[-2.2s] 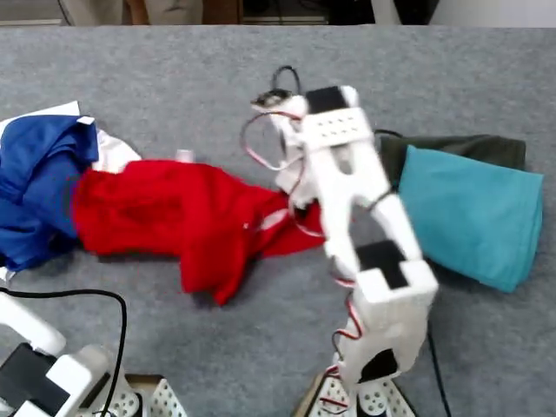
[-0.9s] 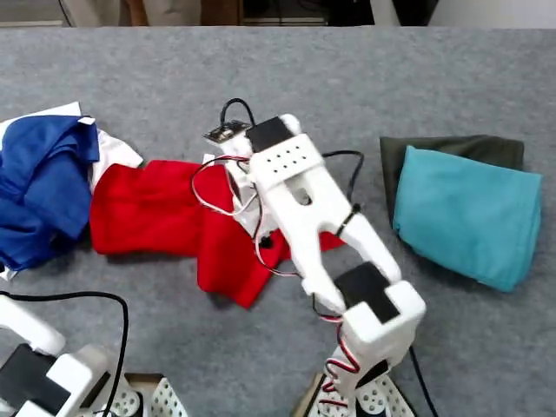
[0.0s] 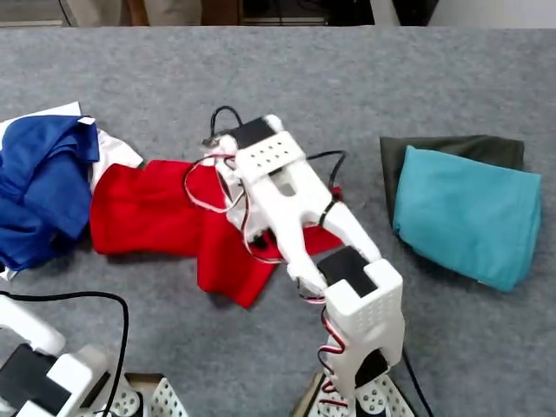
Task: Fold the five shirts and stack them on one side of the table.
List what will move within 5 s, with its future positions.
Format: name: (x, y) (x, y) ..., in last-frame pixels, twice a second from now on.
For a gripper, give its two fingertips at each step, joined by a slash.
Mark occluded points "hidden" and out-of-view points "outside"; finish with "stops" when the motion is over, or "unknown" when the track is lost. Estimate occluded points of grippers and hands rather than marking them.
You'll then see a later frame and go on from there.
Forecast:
red shirt: (217, 221) (217, 221) (217, 220) (219, 209) (235, 169) (216, 165) (181, 174) (109, 223) (150, 211) (180, 226) (192, 228)
right gripper: (257, 244)/(278, 233) (269, 236)/(287, 229) (267, 232)/(275, 229) (260, 188)/(268, 185) (242, 40)/(252, 36) (183, 43)/(192, 38) (114, 65)/(123, 59) (63, 131)/(71, 125) (215, 120)/(222, 116) (302, 211)/(309, 207) (280, 213)/(292, 207)

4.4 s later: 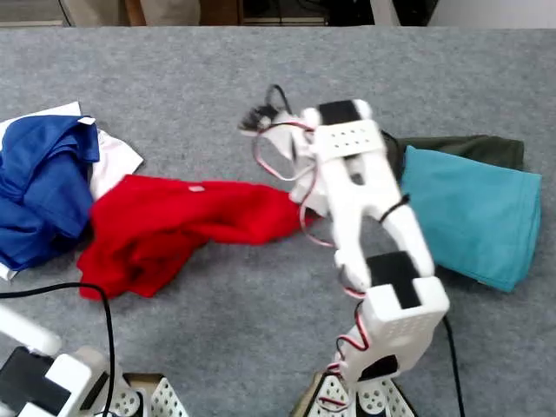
red shirt: (178, 226) (190, 228) (201, 229) (213, 231) (213, 231) (218, 225) (226, 212) (228, 207) (224, 209) (222, 209) (220, 214)
left gripper: outside outside outside (10, 224)/(26, 221) (42, 227)/(55, 224) (83, 204)/(97, 200) (133, 170)/(155, 165) (208, 138)/(233, 135) (248, 135)/(269, 131) (252, 136)/(264, 133) (236, 148)/(242, 147)
right gripper: (306, 210)/(313, 207) (284, 213)/(295, 207) (263, 215)/(278, 207) (242, 217)/(261, 207) (223, 210)/(237, 202) (246, 173)/(254, 170) (276, 139)/(286, 137) (301, 120)/(323, 118) (385, 109)/(407, 111) stops

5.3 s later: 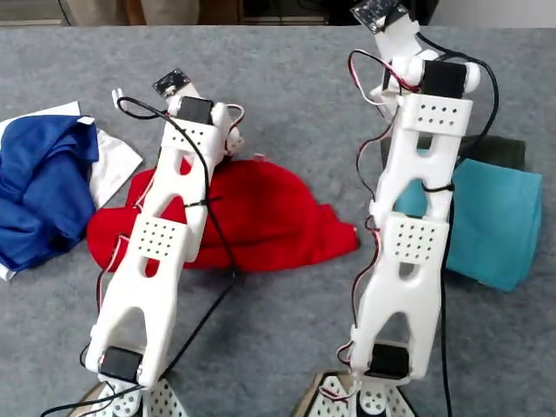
red shirt: (217, 219) (207, 214) (166, 194) (148, 189) (147, 193) (145, 197) (156, 220) (157, 230) stops
left gripper: (219, 162)/(225, 161) (175, 147)/(182, 146) (79, 116)/(85, 115) (38, 111)/(44, 110) (36, 123)/(42, 122) (33, 136)/(39, 134) (43, 177)/(49, 174) (37, 232)/(42, 229) (29, 242)/(34, 239) stops
right gripper: (385, 109)/(407, 111) (386, 97)/(407, 99) (306, 157)/(327, 152) (266, 184)/(285, 178) (252, 189)/(267, 184) (239, 195)/(249, 190) (255, 227)/(263, 224) (263, 234)/(274, 229) (252, 195)/(272, 188) (250, 194)/(272, 186) (255, 205)/(274, 197)

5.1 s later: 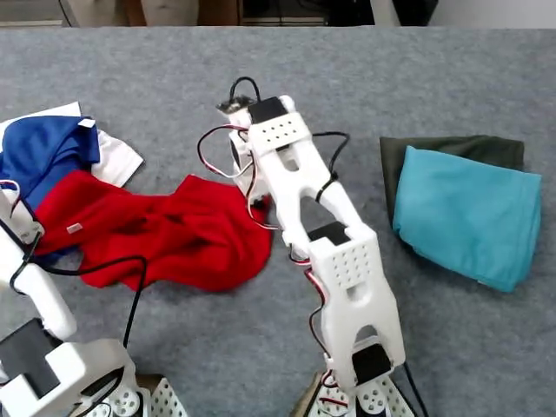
red shirt: (156, 231) (156, 231) (156, 231) (156, 231) (156, 231) (158, 230) (161, 228) (163, 227) (165, 211) (180, 169) (232, 196)
left gripper: (30, 244)/(35, 242) (30, 244)/(35, 242) (30, 244)/(35, 242) (30, 244)/(35, 242) (30, 244)/(35, 242) (31, 246)/(36, 243) (34, 249)/(39, 247) (34, 249)/(40, 246) (30, 232)/(36, 229) (18, 173)/(23, 169) (8, 194)/(12, 190)
right gripper: (256, 207)/(275, 199) (249, 206)/(267, 198) (242, 204)/(260, 197) (236, 206)/(254, 198) (244, 201)/(256, 195) (251, 195)/(259, 192) (261, 188)/(268, 185) (265, 181)/(272, 178) (266, 137)/(274, 134) (294, 50)/(304, 45) (372, 63)/(386, 51)

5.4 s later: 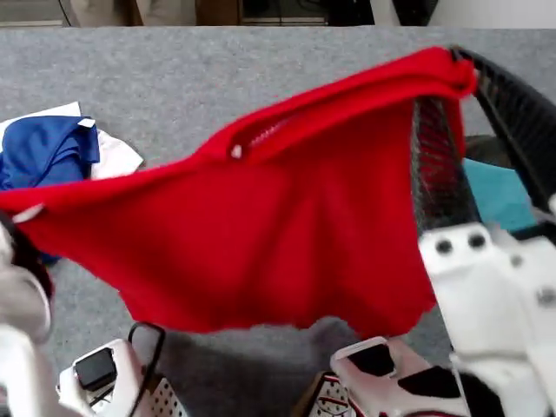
red shirt: (274, 217) (252, 203) (230, 189) (219, 183) (223, 188) (229, 200) (240, 219) (243, 223) (243, 225) stops
left gripper: (0, 211)/(4, 207) (11, 173)/(16, 169) (23, 136)/(29, 132) (40, 118)/(47, 115) (65, 131)/(72, 128) (95, 156)/(101, 153) (122, 216)/(128, 213) (130, 255)/(136, 253) (133, 272)/(140, 269) (135, 280)/(144, 276) (130, 277)/(143, 273)
right gripper: (434, 74)/(452, 56) (370, 49)/(385, 36) (306, 24)/(318, 17) (273, 15)/(283, 11) (287, 30)/(296, 26) (301, 60)/(308, 56) (323, 154)/(331, 150) (341, 219)/(348, 215) (348, 244)/(356, 240) (354, 257)/(363, 252) (354, 260)/(373, 246)

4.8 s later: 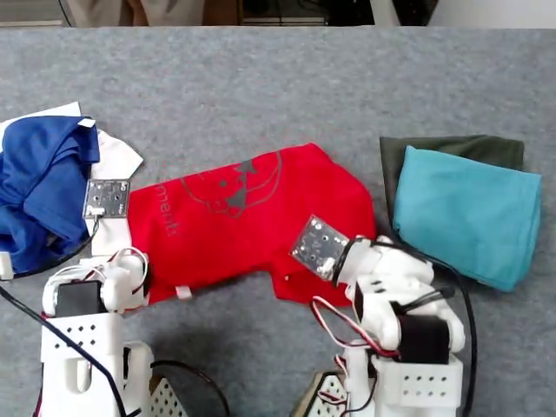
left gripper: (136, 284)/(146, 281) (120, 266)/(139, 261) (124, 237)/(144, 233) (113, 228)/(135, 221) (104, 219)/(127, 209) (95, 220)/(117, 210) (85, 223)/(106, 214) (57, 254)/(74, 243) (52, 258)/(69, 247) stops
right gripper: (357, 265)/(367, 260) (349, 252)/(382, 226) (320, 187)/(349, 175) (303, 172)/(330, 165) (311, 168)/(337, 163) (309, 176)/(335, 170) (304, 187)/(330, 179) (288, 278)/(311, 264) (289, 290)/(309, 277) (291, 295)/(306, 285) (293, 296)/(303, 290)

